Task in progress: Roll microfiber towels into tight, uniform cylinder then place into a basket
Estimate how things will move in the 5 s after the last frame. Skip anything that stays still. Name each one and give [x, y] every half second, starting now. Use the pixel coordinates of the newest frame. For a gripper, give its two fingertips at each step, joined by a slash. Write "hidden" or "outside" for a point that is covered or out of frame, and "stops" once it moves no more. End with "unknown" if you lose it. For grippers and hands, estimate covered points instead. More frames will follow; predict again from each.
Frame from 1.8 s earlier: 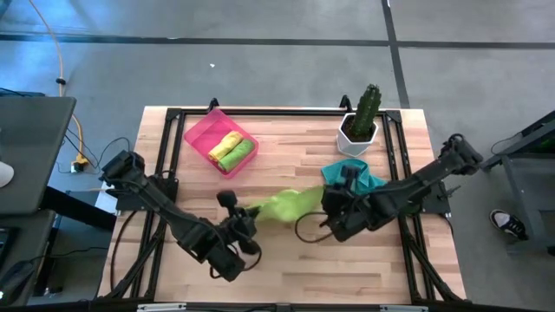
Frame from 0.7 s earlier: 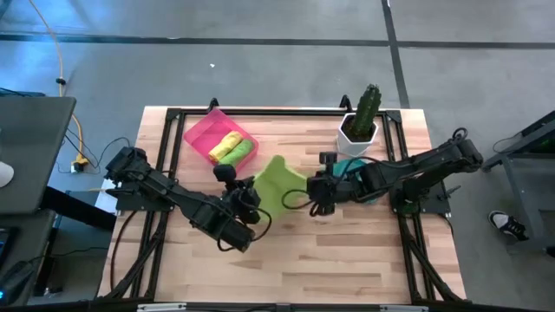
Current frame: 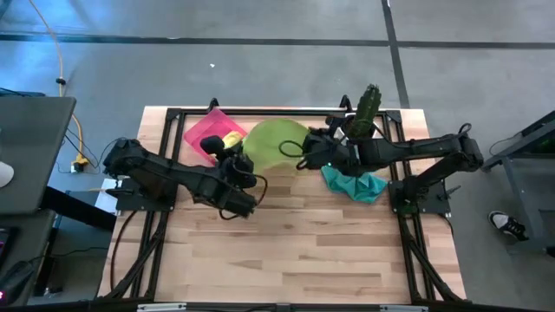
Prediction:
light green towel: [274, 146] [277, 181] [280, 216] stops
robot's left gripper: [242, 142]/[242, 142] [264, 217]/[264, 217] [266, 248]/[266, 248] [250, 226]/[250, 226] [250, 218]/[250, 218] [248, 210]/[248, 210] [250, 208]/[250, 208] [248, 208]/[248, 208] [243, 207]/[244, 207] [237, 197]/[241, 204] [240, 199]/[243, 207]
robot's right gripper: [309, 129]/[309, 129] [318, 205]/[318, 205] [321, 229]/[321, 229] [312, 204]/[312, 204] [309, 194]/[309, 194] [307, 190]/[307, 190] [306, 192]/[307, 189] [303, 197]/[304, 191] [303, 200]/[305, 195] [303, 201]/[305, 196] [306, 219]/[307, 214]

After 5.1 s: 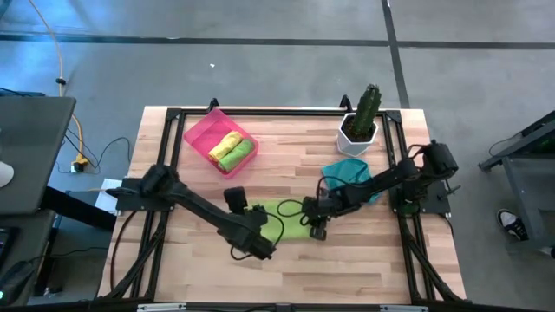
light green towel: [282, 219] [280, 214] [281, 214] [282, 210] [283, 206] [290, 199] [294, 194] [297, 199] [304, 210] stops
robot's left gripper: [241, 202]/[243, 211] [253, 249]/[254, 259] [257, 256]/[258, 267] [254, 255]/[254, 266] [251, 256]/[251, 267] [250, 256]/[250, 267] [253, 250]/[254, 261] [253, 250]/[253, 261] [255, 246]/[256, 257] [274, 245]/[272, 255] [290, 249]/[286, 258]
robot's right gripper: [308, 222]/[309, 217] [305, 193]/[306, 188] [292, 206]/[294, 202] [286, 220]/[290, 216] [290, 210]/[290, 205] [304, 200]/[301, 195] [291, 205]/[294, 200] [297, 216]/[299, 211] [309, 220]/[309, 214] [333, 223]/[332, 216] [329, 240]/[327, 234]

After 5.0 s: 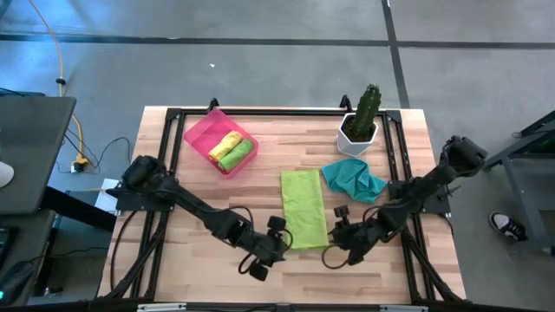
light green towel: [304, 209] [304, 209] [304, 209] [304, 209] [306, 210] [301, 213] [299, 215] [297, 213] [294, 210] stops
robot's left gripper: [290, 249]/[286, 258] [290, 240]/[288, 249] [290, 242]/[287, 250] [293, 244]/[289, 253] [289, 245]/[288, 250] [289, 253]/[289, 253] [290, 254]/[290, 254] [289, 244]/[289, 244] [281, 239]/[281, 239] stops
robot's right gripper: [329, 240]/[327, 234] [327, 241]/[324, 233] [329, 247]/[323, 237] [328, 247]/[323, 238] [325, 243]/[325, 241] [325, 243]/[325, 243] [321, 244]/[321, 244] [322, 243]/[322, 243] [319, 235]/[319, 234] [320, 246]/[320, 239] [312, 244]/[311, 239]

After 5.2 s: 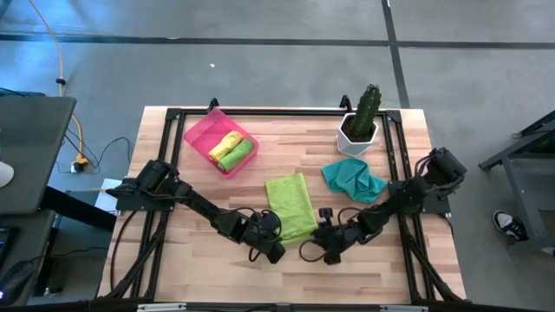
robot's left gripper: [280, 239]/[280, 239] [280, 239]/[280, 239] [280, 239]/[280, 239] [280, 239]/[281, 240] [284, 240]/[285, 243] [286, 237]/[286, 245] [284, 250]/[283, 258] [288, 249]/[286, 257] [287, 237]/[286, 245] stops

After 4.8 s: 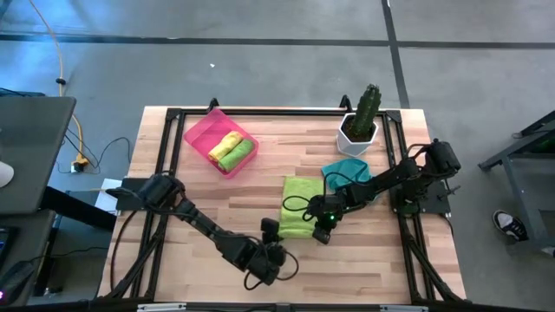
light green towel: [300, 207] [300, 207] [300, 210] [291, 220] [288, 222] [287, 222] [286, 222] [287, 222] [289, 223] [290, 224] [296, 231]
robot's left gripper: [284, 238]/[283, 245] [285, 228]/[284, 236] [280, 239]/[281, 245] [281, 257]/[281, 257] [280, 257]/[280, 257] [282, 257]/[282, 257] [282, 257]/[282, 257] [283, 258]/[283, 258] [277, 253]/[278, 256] [260, 233]/[261, 240] [277, 249]/[277, 257]
robot's right gripper: [315, 234]/[315, 234] [315, 234]/[315, 234] [315, 236]/[315, 236] [315, 239]/[315, 234] [319, 252]/[316, 246] [312, 243]/[310, 237] [311, 243]/[309, 236] [311, 245]/[308, 235] [313, 243]/[312, 242] [313, 244]/[313, 244] [315, 254]/[315, 254]

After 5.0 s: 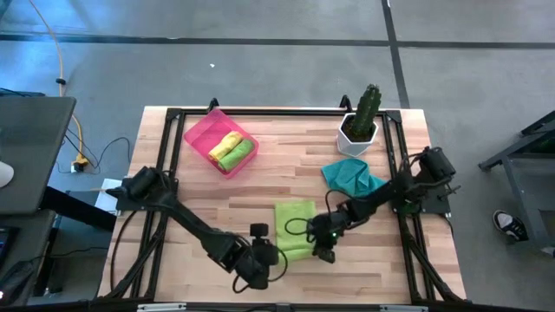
robot's left gripper: [277, 249]/[277, 257] [286, 251]/[286, 259] [286, 248]/[286, 255] [278, 264]/[279, 271] [282, 259]/[284, 265] [284, 257]/[286, 263] [285, 257]/[286, 262] [285, 257]/[287, 263] [286, 262]/[287, 268] [280, 243]/[280, 249] [278, 244]/[277, 252]
robot's right gripper: [315, 254]/[315, 254] [313, 252]/[313, 252] [313, 253]/[313, 251] [317, 257]/[314, 252] [315, 260]/[313, 255] [313, 258]/[311, 253] [313, 259]/[307, 247] [310, 252]/[305, 240] [309, 244]/[308, 242] stops

